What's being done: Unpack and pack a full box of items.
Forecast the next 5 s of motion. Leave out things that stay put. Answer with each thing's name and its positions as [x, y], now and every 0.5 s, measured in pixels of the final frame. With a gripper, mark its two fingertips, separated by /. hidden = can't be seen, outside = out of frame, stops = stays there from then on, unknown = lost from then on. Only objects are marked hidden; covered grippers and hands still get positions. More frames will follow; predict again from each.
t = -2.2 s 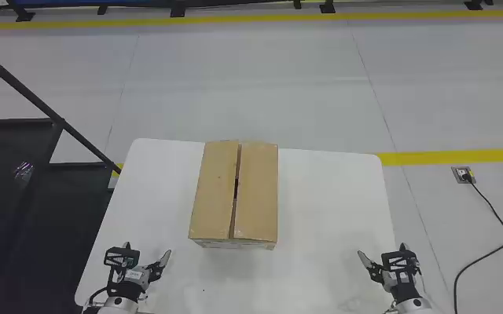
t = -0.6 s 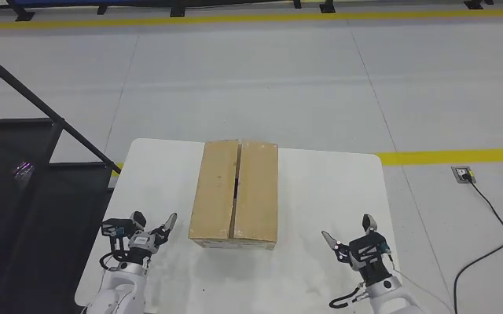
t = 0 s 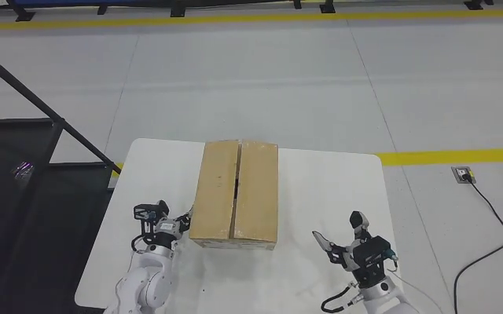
brown cardboard box: [235, 195] [248, 196] [256, 197] [258, 197] [260, 197] [261, 196] [262, 195] [266, 193] [270, 191] stops
robot's left gripper: [161, 202]/[201, 205] [175, 203]/[215, 212] [194, 206]/[233, 222] [206, 213]/[243, 235] [212, 220]/[246, 248] [228, 219]/[261, 251] [230, 224]/[261, 258] [234, 217]/[267, 251] [247, 216]/[278, 252] [171, 201]/[206, 224] [153, 195]/[188, 210]
robot's right gripper: [311, 235]/[357, 212] [311, 235]/[357, 212] [311, 235]/[357, 212] [311, 235]/[357, 212] [311, 235]/[357, 212] [311, 235]/[357, 212] [311, 235]/[357, 212] [311, 235]/[357, 212] [311, 235]/[357, 212] [308, 217]/[345, 200] [310, 216]/[340, 199]

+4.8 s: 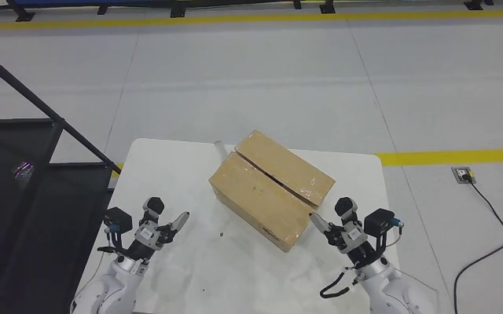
brown cardboard box: [271, 191] [272, 191] [273, 191] [274, 192] [276, 195] [278, 197] [278, 197] [281, 197] stops
robot's left gripper: [155, 198]/[189, 215] [150, 173]/[187, 179] [182, 158]/[216, 172] [191, 162]/[222, 182] [196, 172]/[224, 195] [199, 181]/[227, 207] [187, 179]/[219, 199] [201, 184]/[232, 204] [207, 192]/[235, 215] [201, 190]/[231, 211] [199, 185]/[227, 208]
robot's right gripper: [309, 216]/[342, 199] [324, 216]/[348, 203] [341, 230]/[360, 217] [341, 228]/[348, 213] [335, 231]/[338, 211] [341, 220]/[342, 203] [346, 210]/[345, 198] [351, 206]/[346, 199] [362, 200]/[346, 194] [357, 199]/[337, 193] [353, 245]/[326, 217]

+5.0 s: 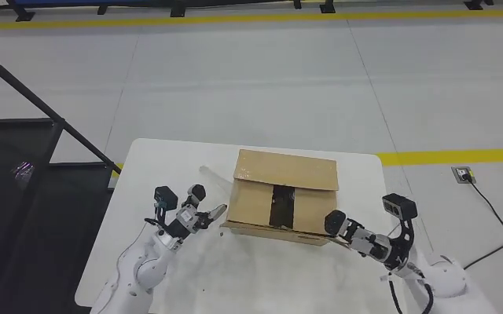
robot's left gripper: [199, 185]/[227, 208] [208, 207]/[231, 242] [207, 209]/[230, 242] [205, 207]/[229, 239] [209, 210]/[233, 242] [211, 212]/[235, 245] [210, 213]/[235, 245] [194, 204]/[221, 231] [177, 182]/[214, 202] [188, 165]/[224, 186] [172, 167]/[212, 181]
robot's right gripper: [353, 245]/[326, 217] [326, 306]/[314, 262] [354, 215]/[320, 209] [329, 198]/[313, 206] [320, 167]/[311, 185] [315, 125]/[315, 148] [304, 112]/[317, 137] [297, 110]/[306, 134] [281, 140]/[283, 155] [290, 170]/[290, 181] [284, 167]/[286, 180]

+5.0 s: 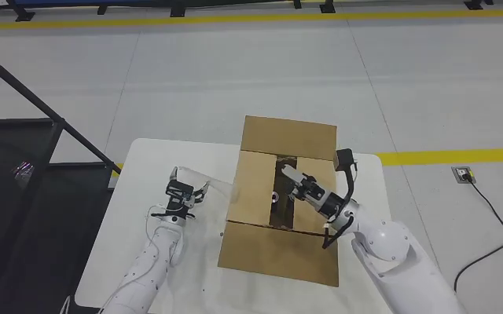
robot's left gripper: [172, 167]/[212, 181] [162, 180]/[204, 191] [165, 189]/[205, 202] [152, 193]/[193, 208] [152, 199]/[193, 223] [190, 195]/[229, 229] [175, 178]/[219, 199] [148, 189]/[192, 202] [151, 194]/[192, 210] [148, 173]/[194, 197] [237, 173]/[271, 192]
robot's right gripper: [284, 167]/[286, 180] [260, 169]/[279, 186] [256, 165]/[276, 184] [254, 166]/[275, 186] [258, 162]/[264, 185] [240, 147]/[242, 171] [208, 161]/[215, 178] [243, 180]/[241, 173] [272, 195]/[270, 181] [289, 199]/[294, 179] [365, 196]/[359, 186]

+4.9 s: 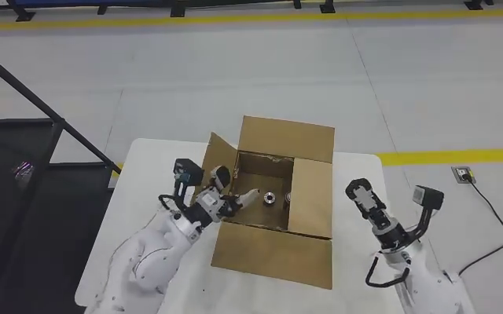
robot's left gripper: [224, 169]/[260, 194] [239, 175]/[273, 193] [276, 200]/[301, 206] [287, 204]/[311, 207] [249, 188]/[274, 191] [205, 188]/[224, 180] [203, 185]/[221, 177] [238, 182]/[259, 184] [277, 195]/[298, 190] [276, 203]/[301, 199] [287, 205]/[311, 202]
robot's right gripper: [357, 189]/[353, 182] [365, 196]/[359, 186] [368, 187]/[364, 183] [373, 192]/[368, 187] [361, 188]/[356, 182] [356, 187]/[352, 181] [359, 191]/[353, 183] [361, 191]/[355, 182] [360, 198]/[355, 186] [372, 191]/[365, 185] [390, 197]/[380, 191]

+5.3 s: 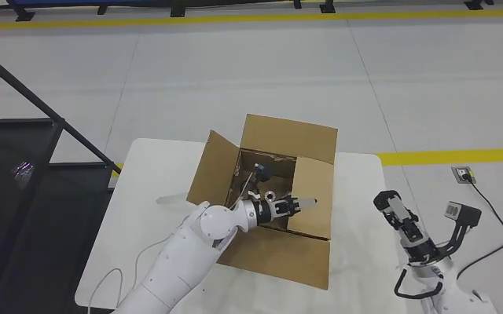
metal cylinder with purple end: [291, 200] [291, 200] [291, 200] hidden hidden hidden hidden [291, 200] [291, 199] [316, 180] [351, 156]
robot's left gripper: [295, 203]/[316, 200] [314, 196]/[337, 198] [338, 199]/[366, 202] [344, 205]/[377, 207] [349, 196]/[381, 197] [288, 165]/[314, 170] [186, 184]/[185, 190] [175, 194]/[165, 199] stops
robot's right gripper: [393, 199]/[382, 193] [412, 201]/[396, 193] [439, 210]/[417, 203] [464, 223]/[437, 206] [471, 219]/[446, 199] [390, 201]/[399, 164] [255, 206]/[291, 173] [264, 206]/[301, 185] [278, 201]/[302, 191] [292, 185]/[303, 181] [400, 155]/[416, 156]

